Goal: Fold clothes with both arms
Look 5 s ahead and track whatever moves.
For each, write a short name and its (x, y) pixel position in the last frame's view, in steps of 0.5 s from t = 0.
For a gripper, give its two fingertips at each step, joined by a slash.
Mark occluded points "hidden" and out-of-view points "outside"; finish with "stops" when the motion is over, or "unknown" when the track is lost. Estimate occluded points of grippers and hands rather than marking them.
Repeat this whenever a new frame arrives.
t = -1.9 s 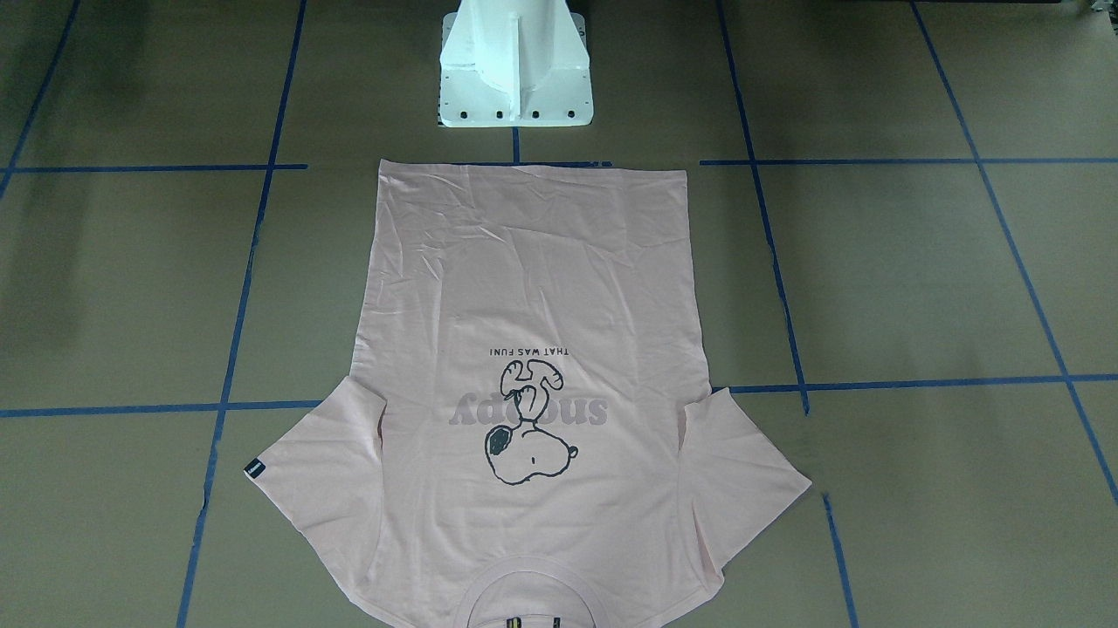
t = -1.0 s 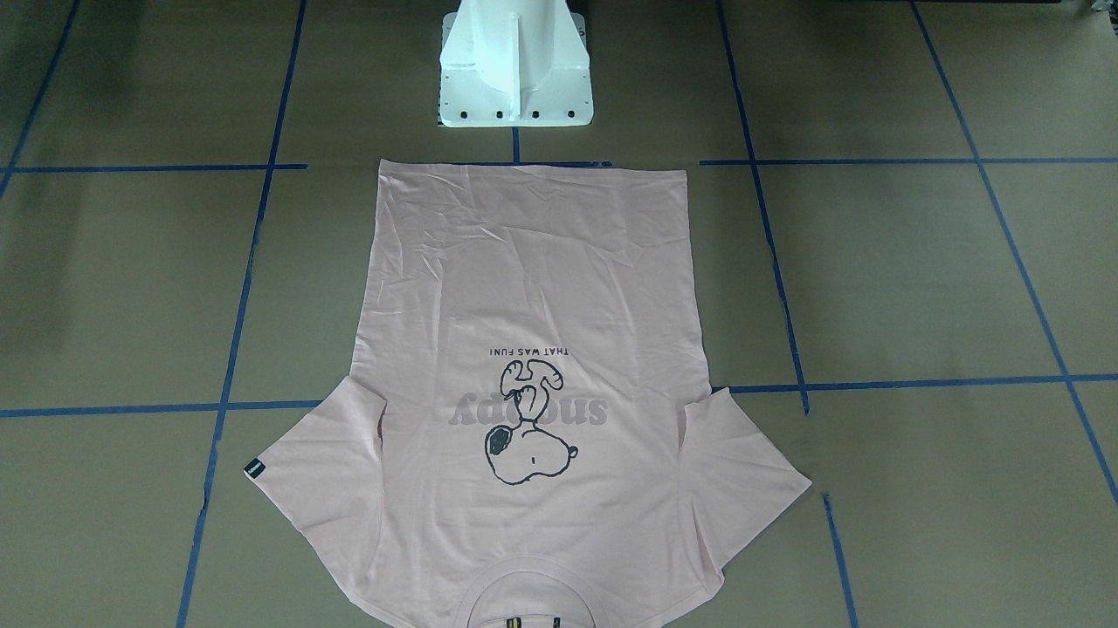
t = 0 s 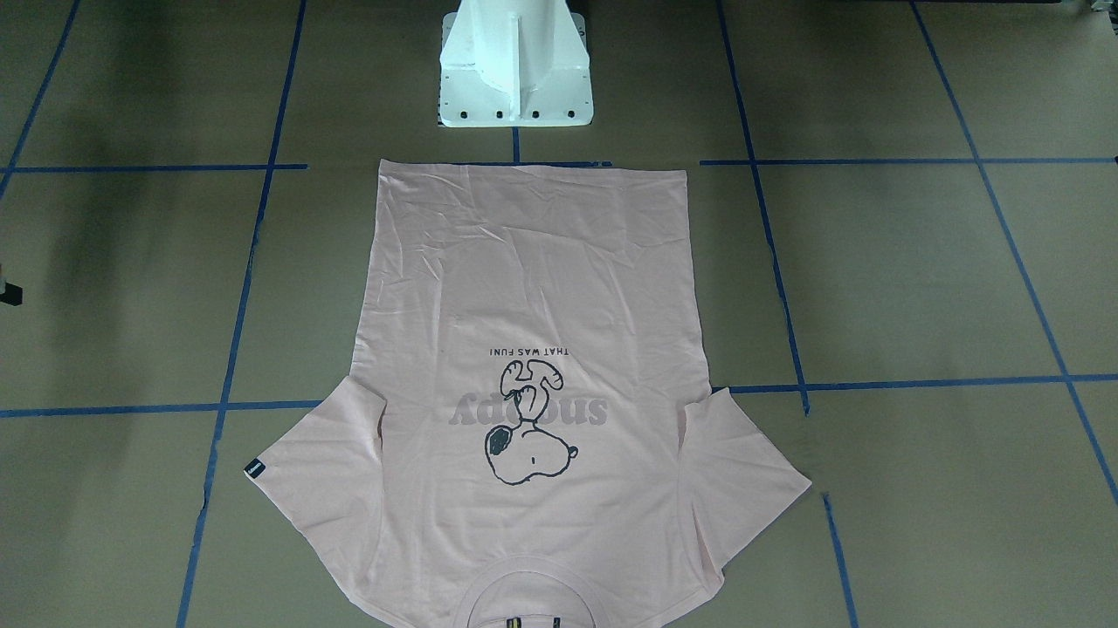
robot's left gripper: outside outside/(1116, 150) outside/(1116, 148) outside/(1116, 149) outside/(1116, 149) outside/(1116, 149) outside/(1116, 148) outside/(1116, 148) outside/(1116, 147) outside/(1105, 146) outside/(1102, 173)
robot's right gripper: (8, 298)/outside (156, 397)/(88, 398) (229, 453)/(168, 448) (274, 471)/(224, 462) (274, 478)/(235, 471) (267, 479)/(235, 473) (258, 478)/(256, 478) (337, 480)/(336, 479) (399, 491)/(397, 491) (412, 495)/(392, 492) (432, 480)/(366, 473)

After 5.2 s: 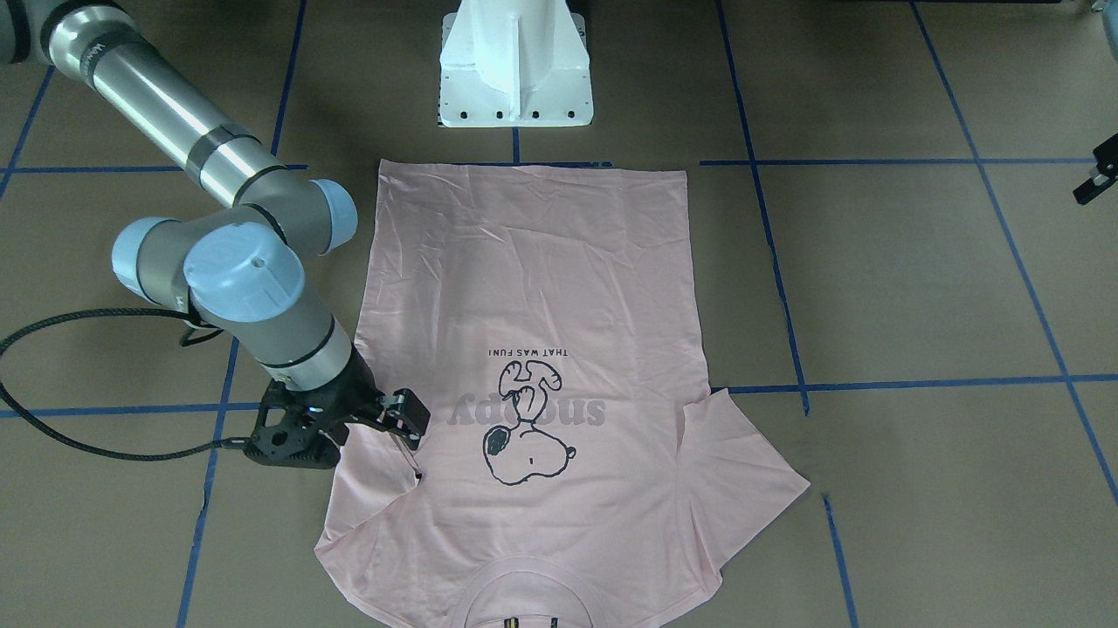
robot's left gripper: outside/(1081, 204) (1012, 320)/(950, 302) (891, 404)/(829, 392) (830, 455)/(772, 447) (825, 478)/(775, 472) (819, 495)/(779, 491) (789, 497)/(789, 497) (704, 481)/(703, 481) (644, 477)/(643, 477) (655, 502)/(654, 502) (650, 499)/(650, 499)
robot's right gripper: (418, 452)/(351, 447) (346, 351)/(283, 354) (315, 318)/(255, 321) (306, 311)/(246, 314) (301, 302)/(241, 306) (301, 302)/(241, 306) (305, 303)/(245, 307) (313, 303)/(253, 307) (315, 308)/(255, 311) stops

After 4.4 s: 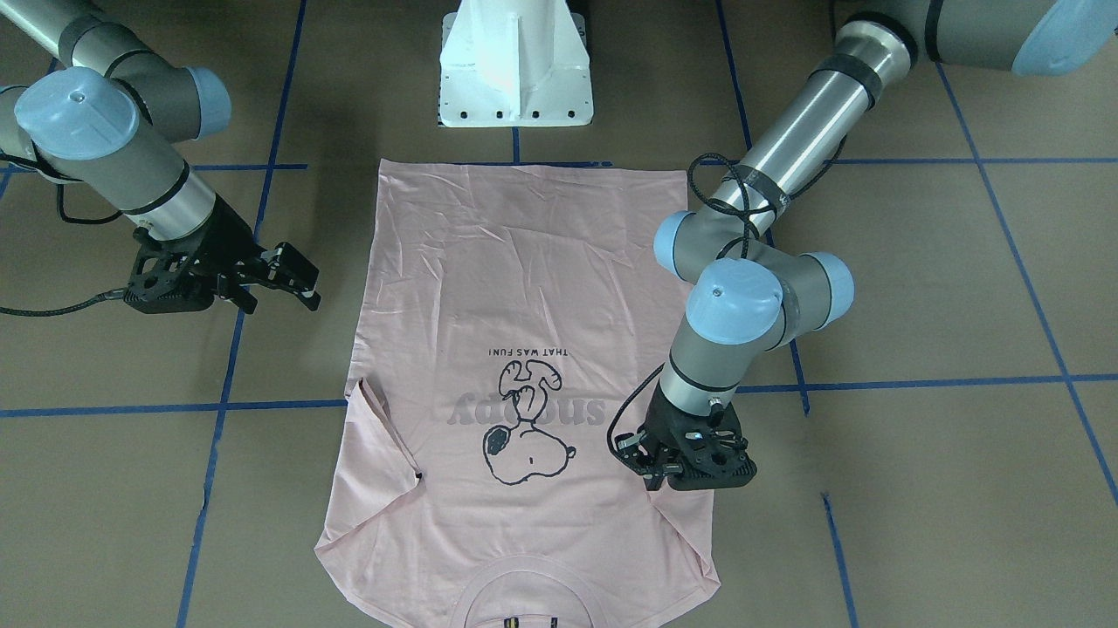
robot's left gripper: (652, 497)/(652, 497) (650, 505)/(649, 505) (660, 490)/(659, 490) (664, 474)/(630, 484) (689, 385)/(646, 388) (711, 345)/(670, 344) (713, 344)/(669, 343) (713, 345)/(670, 344) (714, 345)/(671, 344) (724, 343)/(681, 343) (744, 258)/(705, 259)
robot's right gripper: (316, 309)/(256, 312) (319, 308)/(260, 312) (322, 308)/(263, 312) (323, 309)/(264, 312) (386, 267)/(333, 264) (429, 183)/(386, 175) (422, 161)/(388, 148) (406, 168)/(381, 157) (396, 174)/(376, 165) (386, 169)/(385, 169) (389, 163)/(388, 163)

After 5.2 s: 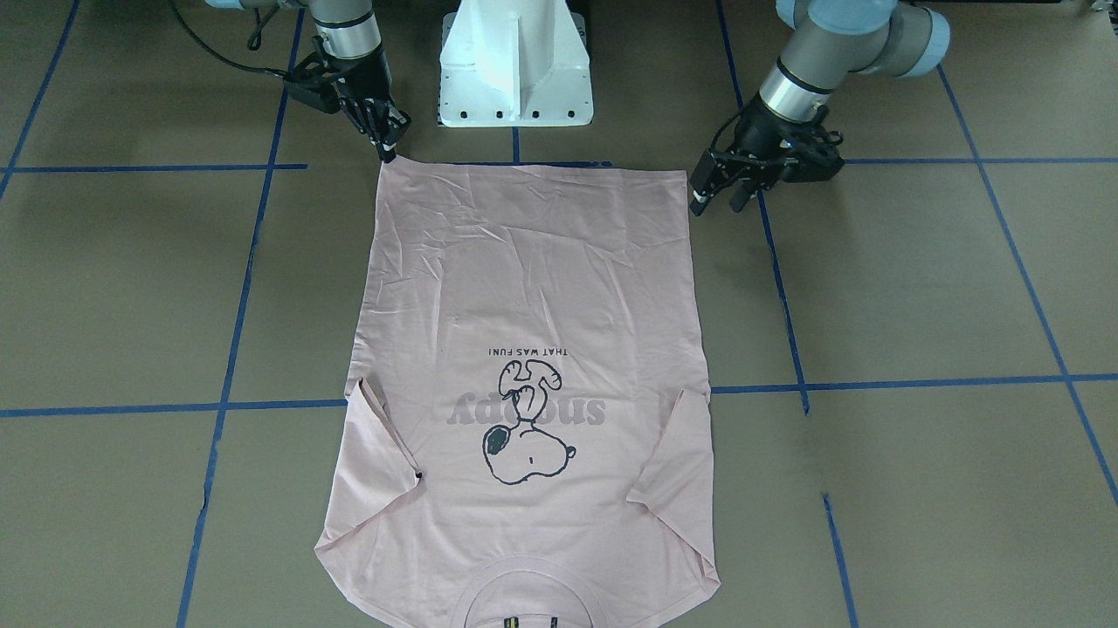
pink Snoopy T-shirt: (528, 415) (528, 415) (528, 415) (528, 415) (528, 415) (528, 414) (528, 413) (526, 388) (525, 362) (526, 365) (530, 390)
robot's left gripper: (733, 219)/(696, 221) (703, 178)/(668, 185) (695, 177)/(663, 183) (689, 179)/(662, 184) (680, 182)/(674, 183) (676, 180)/(675, 180) (674, 169)/(674, 169) (658, 107)/(658, 107) (653, 82)/(652, 83) (674, 153)/(673, 153) (729, 279)/(729, 279)
robot's right gripper: (389, 163)/(388, 163) (389, 163)/(388, 163) (389, 163)/(388, 163) (389, 163)/(388, 163) (389, 163)/(388, 163) (388, 163)/(388, 163) (380, 160)/(380, 159) (352, 126)/(351, 126) (345, 105)/(345, 105) (352, 179)/(350, 179) (329, 314)/(328, 313)

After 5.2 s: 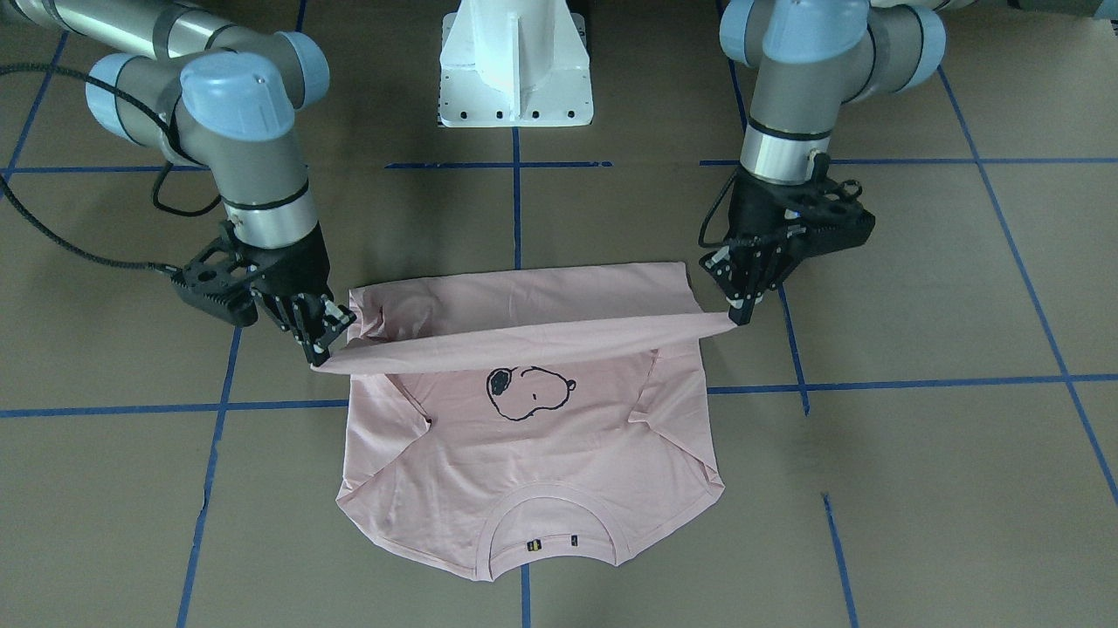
pink Snoopy T-shirt: (531, 399) (531, 412) (531, 420) (531, 420) (531, 420) (522, 426) (517, 429) stops
robot's left gripper: (738, 325)/(738, 325) (760, 437)/(759, 437) (751, 476)/(751, 476) (736, 481)/(735, 481) (732, 479)/(731, 479) (743, 473)/(717, 480) stops
robot's right gripper: (321, 361)/(320, 360) (334, 472)/(332, 472) (339, 504)/(338, 503) (346, 504)/(345, 503) (343, 505)/(342, 504) (327, 517)/(326, 516) (313, 519)/(312, 518) (318, 507)/(278, 490) (322, 386)/(268, 365) (350, 327)/(307, 305) (365, 333)/(329, 314)

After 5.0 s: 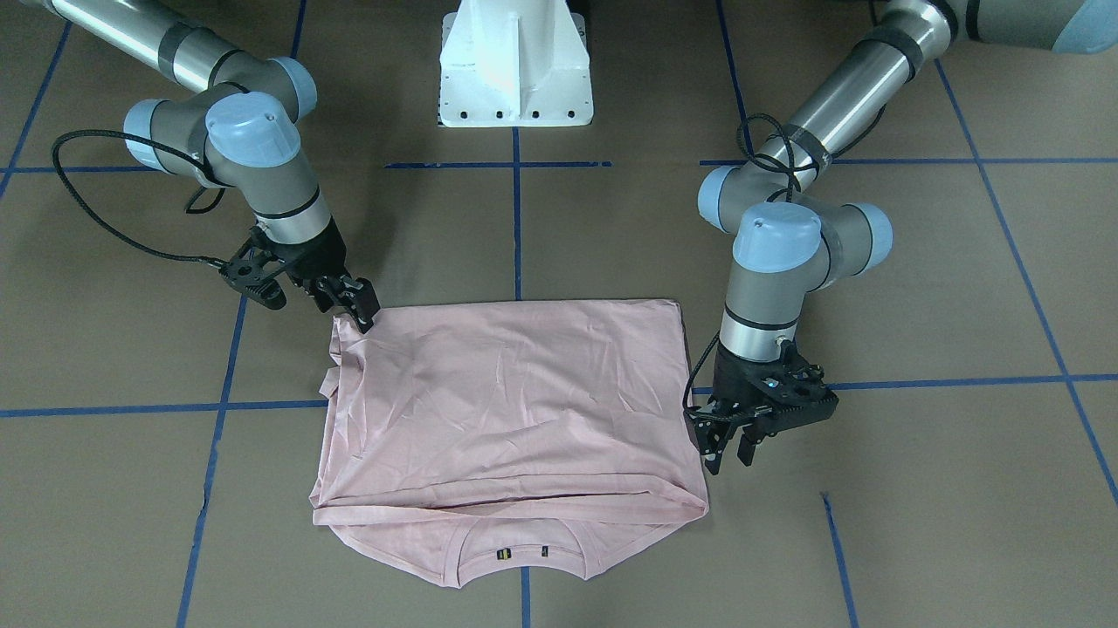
pink Snoopy T-shirt: (510, 433) (510, 433) (477, 382) (424, 302) (421, 282) (418, 262) stops
robot's left gripper: (742, 468)/(711, 476) (744, 467)/(713, 475) (744, 466)/(713, 474) (715, 438)/(682, 443) (663, 357)/(630, 359) (604, 250)/(573, 253) (606, 238)/(577, 244) (601, 244)/(578, 250) (596, 257)/(596, 258) (608, 275)/(608, 275) (610, 276)/(608, 277)
robot's right gripper: (365, 333)/(329, 314) (345, 329)/(340, 326) (321, 279)/(321, 279) (340, 129)/(340, 129) (368, 58)/(350, 53) (362, 90)/(317, 75) (351, 114)/(305, 97) (349, 120)/(304, 102) stops

